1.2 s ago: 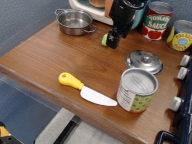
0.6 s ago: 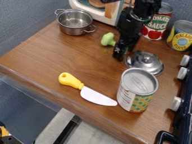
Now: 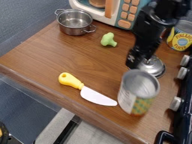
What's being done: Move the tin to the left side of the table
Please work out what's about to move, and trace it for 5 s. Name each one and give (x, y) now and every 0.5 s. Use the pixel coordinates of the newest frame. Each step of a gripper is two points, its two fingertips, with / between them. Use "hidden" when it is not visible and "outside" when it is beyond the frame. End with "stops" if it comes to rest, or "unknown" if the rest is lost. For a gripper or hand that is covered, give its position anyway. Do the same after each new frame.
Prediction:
tin with green and yellow dotted label: (138, 93) (149, 117) (144, 113) (141, 111) (141, 111) (141, 111) (139, 106) (134, 93) (129, 81) (112, 62) (92, 49)
toy knife with yellow handle: (87, 90) (87, 90) (87, 90) (87, 90) (87, 90) (87, 90) (87, 90) (85, 89) (84, 88) stops
black robot gripper: (132, 69)/(148, 59) (145, 93)/(164, 83) (146, 90)/(167, 77) (153, 91)/(178, 78) (148, 121)/(179, 107) (146, 135)/(180, 128) (142, 136)/(177, 131) (137, 118)/(167, 111) (131, 100)/(157, 90) (115, 79)/(136, 68) (96, 64)/(114, 51)

